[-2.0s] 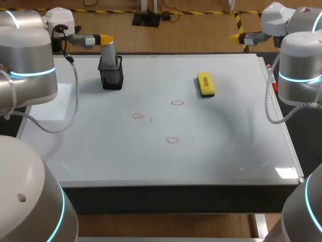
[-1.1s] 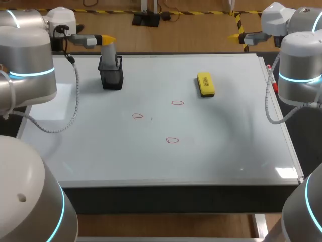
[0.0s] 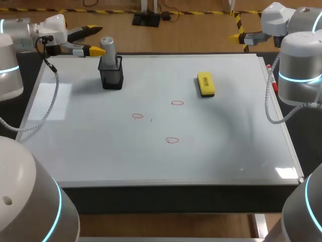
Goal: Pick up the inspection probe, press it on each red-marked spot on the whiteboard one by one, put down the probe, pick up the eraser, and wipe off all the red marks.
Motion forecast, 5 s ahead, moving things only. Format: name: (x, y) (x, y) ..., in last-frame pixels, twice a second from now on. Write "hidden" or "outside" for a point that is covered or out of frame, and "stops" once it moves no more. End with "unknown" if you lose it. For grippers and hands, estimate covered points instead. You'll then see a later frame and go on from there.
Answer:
grey cylindrical inspection probe: (110, 61) (110, 61) (110, 61) (109, 60) (109, 58) (108, 56) (107, 51) (106, 45) (104, 41) (101, 37) (97, 45)
robot's left gripper: (103, 39) (109, 44) (114, 45) (116, 47) (115, 47) (114, 44) (113, 37) (112, 32) (111, 26) (107, 22) (102, 30)

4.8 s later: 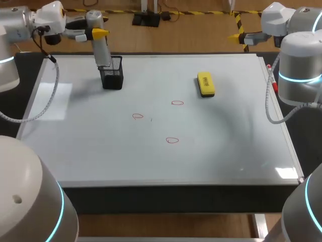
grey cylindrical inspection probe: (99, 38) (95, 54) (90, 61) (87, 66) stops
robot's left gripper: (104, 24) (100, 41) (95, 51) (91, 52) stops
robot's right gripper: (244, 27) (244, 27) (244, 27) (244, 27) (244, 27) (231, 31) (218, 43) (209, 53) (209, 58) (209, 57) (207, 72)

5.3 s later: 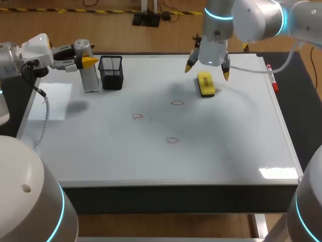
grey cylindrical inspection probe: (87, 66) (87, 66) (87, 66) (87, 66) (87, 66) (87, 66) (87, 66) (87, 66) (96, 70) (110, 78) (126, 88)
yellow whiteboard eraser: (206, 84) (206, 84) (206, 84) (208, 81) (224, 79) (243, 78) (250, 81) stops
robot's left gripper: (91, 52) (91, 52) (91, 52) (91, 52) (91, 52) (91, 52) (91, 52) (91, 52) (101, 55) (116, 65) (132, 75)
robot's right gripper: (207, 76) (207, 80) (208, 81) (207, 79) (223, 74) (245, 76) (252, 79) stops

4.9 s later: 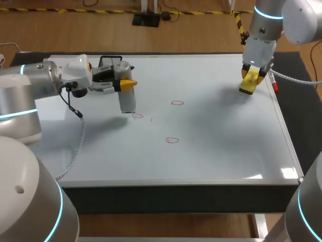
grey cylindrical inspection probe: (125, 87) (129, 92) (133, 93) (133, 94) (133, 94) (128, 90) (109, 77) (86, 76) (74, 79) (67, 81) (67, 81)
yellow whiteboard eraser: (250, 81) (250, 81) (250, 81) (250, 81) (250, 81) (250, 81) (250, 81) (250, 81) (250, 81) (248, 81) (236, 83)
robot's left gripper: (131, 74) (135, 79) (138, 81) (139, 82) (139, 83) (136, 78) (116, 63) (89, 62) (72, 66) stops
robot's right gripper: (252, 79) (252, 79) (252, 79) (252, 79) (252, 79) (252, 79) (252, 79) (252, 79) (252, 79) (252, 79) (240, 80)

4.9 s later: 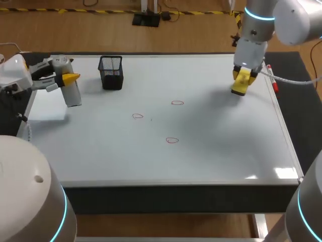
yellow whiteboard eraser: (242, 82) (212, 87) (184, 98) (156, 105) (136, 110) (126, 113) (126, 115) (133, 113) (144, 110) (154, 101) (176, 91)
robot's right gripper: (244, 80) (213, 84) (185, 95) (157, 103) (136, 107) (127, 110) (126, 113) (134, 111) (145, 109) (154, 98) (175, 89)

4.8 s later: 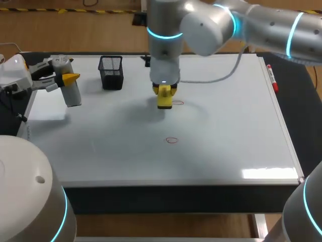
grey cylindrical inspection probe: (67, 81) (67, 81) (67, 81) (67, 81) (79, 79) (93, 77) (118, 75) (148, 74) (167, 74) (175, 76) (177, 78)
yellow whiteboard eraser: (165, 94) (194, 86) (225, 83) (243, 83) (246, 84) stops
robot's left gripper: (71, 67) (71, 67) (71, 67) (71, 67) (71, 67) (91, 64) (125, 61) (156, 60) (175, 61) (183, 63) (184, 66)
robot's right gripper: (165, 93) (194, 83) (229, 80) (246, 82) stops

